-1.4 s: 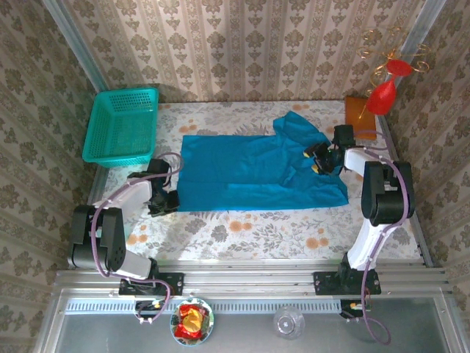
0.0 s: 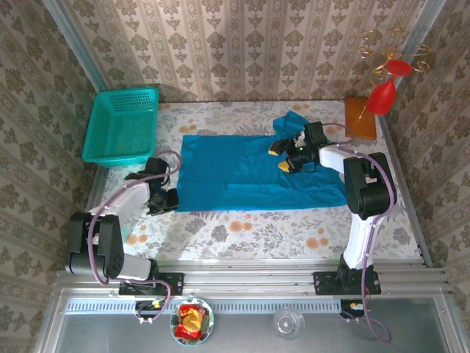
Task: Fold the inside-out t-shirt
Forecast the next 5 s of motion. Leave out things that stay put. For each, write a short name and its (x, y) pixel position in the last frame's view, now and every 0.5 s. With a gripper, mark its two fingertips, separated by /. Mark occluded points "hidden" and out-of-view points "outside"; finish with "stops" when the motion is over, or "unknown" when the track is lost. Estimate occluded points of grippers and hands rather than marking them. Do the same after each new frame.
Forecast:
blue t-shirt: (264, 169) (265, 171) (265, 172) (265, 176) (264, 182) (263, 188) (259, 190) stops
robot's left gripper: (172, 208)/(173, 208) (178, 205)/(179, 204) (189, 194)/(190, 194) (181, 208)/(182, 208) (185, 194)/(186, 193) (185, 191)/(186, 190) (179, 193)/(180, 192) (179, 160)/(185, 159) (176, 153)/(184, 153) (177, 153)/(184, 153) (180, 154)/(181, 154)
robot's right gripper: (270, 153)/(279, 165) (291, 155)/(302, 168) (317, 173)/(327, 188) (324, 191)/(333, 207) (323, 192)/(333, 208) (318, 192)/(328, 207) (314, 195)/(324, 210) (311, 172)/(324, 184) (307, 165)/(320, 176) (304, 162)/(317, 174) (304, 155)/(318, 165)

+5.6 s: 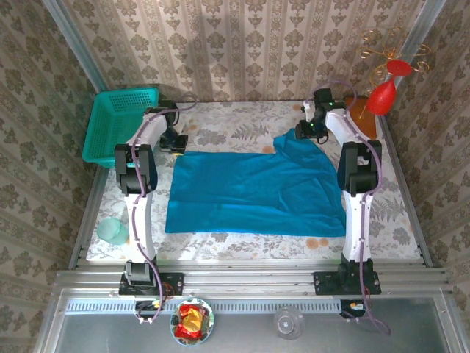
blue t-shirt: (258, 190) (258, 190) (258, 189) (256, 186) (255, 184) (255, 189) (254, 196) stops
robot's left gripper: (181, 154)/(181, 154) (180, 154)/(181, 154) (180, 154)/(181, 154) (175, 151)/(176, 151) (174, 143)/(174, 143) (171, 150)/(171, 150) (164, 169)/(164, 169) (164, 184)/(167, 184) (160, 181)/(168, 179) (174, 188)/(181, 187) (175, 196)/(181, 195)
robot's right gripper: (299, 136)/(308, 136) (294, 131)/(301, 128) (295, 133)/(297, 133) (305, 124)/(306, 124) (312, 118)/(313, 117) (321, 133)/(322, 133) (329, 163)/(329, 163) (333, 189)/(336, 189) (321, 187)/(333, 190) (299, 176)/(311, 177) (291, 178)/(303, 178)

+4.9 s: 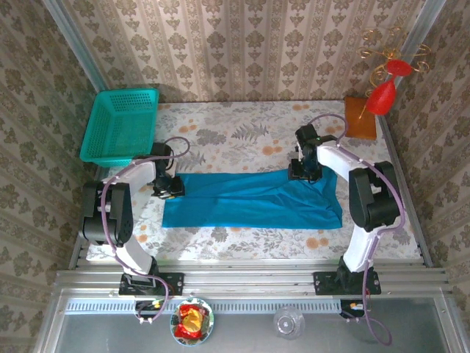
robot's left gripper: (175, 196)/(181, 195) (175, 196)/(181, 195) (174, 193)/(181, 192) (173, 191)/(180, 190) (163, 190)/(172, 188) (199, 186)/(207, 185) (232, 189)/(240, 189) (232, 189)/(240, 189) (232, 189)/(240, 189) (224, 188)/(232, 187) (202, 193)/(209, 192)
robot's right gripper: (293, 178)/(305, 179) (286, 179)/(294, 179) (294, 191)/(294, 191) (297, 214)/(298, 214) (301, 204)/(315, 205) (316, 195)/(327, 199) (310, 201)/(317, 206) (313, 203)/(313, 203) (316, 213)/(324, 219) (313, 207)/(324, 214) (323, 214)/(334, 222)

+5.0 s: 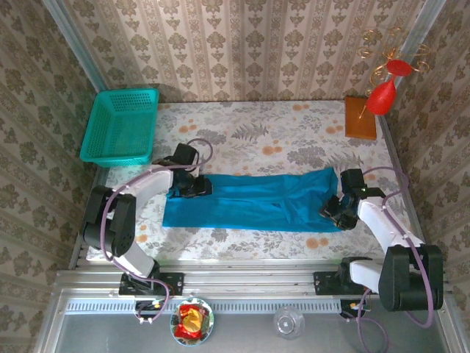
blue t-shirt: (255, 201) (255, 201) (255, 202) (257, 202) (264, 199) (271, 196) stops
robot's left gripper: (202, 193)/(210, 192) (199, 194)/(207, 192) (195, 191)/(202, 190) (188, 192)/(196, 190) (173, 187)/(180, 185) (172, 190)/(178, 188) (180, 186)/(188, 182) (189, 189)/(192, 187) (188, 169)/(189, 169) (182, 190)/(186, 188) (197, 168)/(203, 166)
robot's right gripper: (323, 214)/(334, 222) (328, 214)/(328, 214) (328, 229)/(329, 230) (331, 209)/(336, 217) (313, 173)/(317, 180) (332, 166)/(335, 173) (308, 168)/(315, 174) (301, 206)/(307, 210) (301, 201)/(307, 205) (301, 200)/(307, 205) (286, 185)/(292, 189)

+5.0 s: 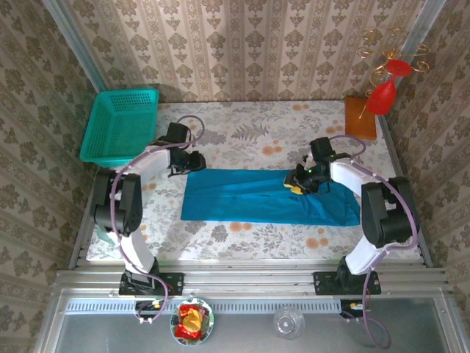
blue t-shirt: (272, 196) (271, 195) (269, 195) (268, 195) (262, 194) (260, 194) (260, 194) (261, 194) (290, 194) (282, 194) (269, 194)
robot's left gripper: (197, 168)/(203, 166) (195, 171)/(200, 169) (193, 168)/(198, 167) (193, 188)/(195, 187) (186, 189)/(189, 188) (185, 189)/(188, 188) (184, 189)/(186, 188) (183, 189)/(186, 187) (185, 188)/(188, 187) (206, 192)/(208, 191) (211, 191)/(211, 190)
robot's right gripper: (286, 185)/(292, 189) (285, 189)/(290, 193) (288, 186)/(294, 190) (316, 181)/(323, 186) (332, 193)/(345, 197) (330, 197)/(346, 201) (329, 198)/(340, 200) (332, 198)/(333, 198) (370, 186)/(371, 186) (313, 189)/(314, 189) (274, 186)/(275, 186)

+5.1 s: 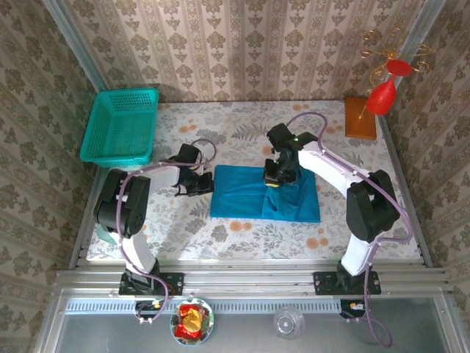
blue t-shirt: (267, 193) (261, 193) (257, 193) (256, 193) (256, 193) (254, 193) (249, 195) stops
robot's left gripper: (213, 190)/(213, 190) (216, 191)/(217, 190) (213, 191)/(216, 190) (213, 184)/(221, 183) (227, 207)/(229, 207) (220, 198)/(220, 198) (211, 211)/(213, 211) (202, 211)/(208, 211) (207, 199)/(214, 200) (236, 178)/(247, 181) (238, 184)/(246, 187)
robot's right gripper: (269, 184)/(270, 184) (245, 180)/(245, 180) (231, 177)/(239, 180) (235, 169)/(246, 172) (272, 202)/(284, 205) (274, 206)/(294, 211) (276, 208)/(296, 213) (266, 206)/(283, 212) (272, 208)/(289, 214) stops

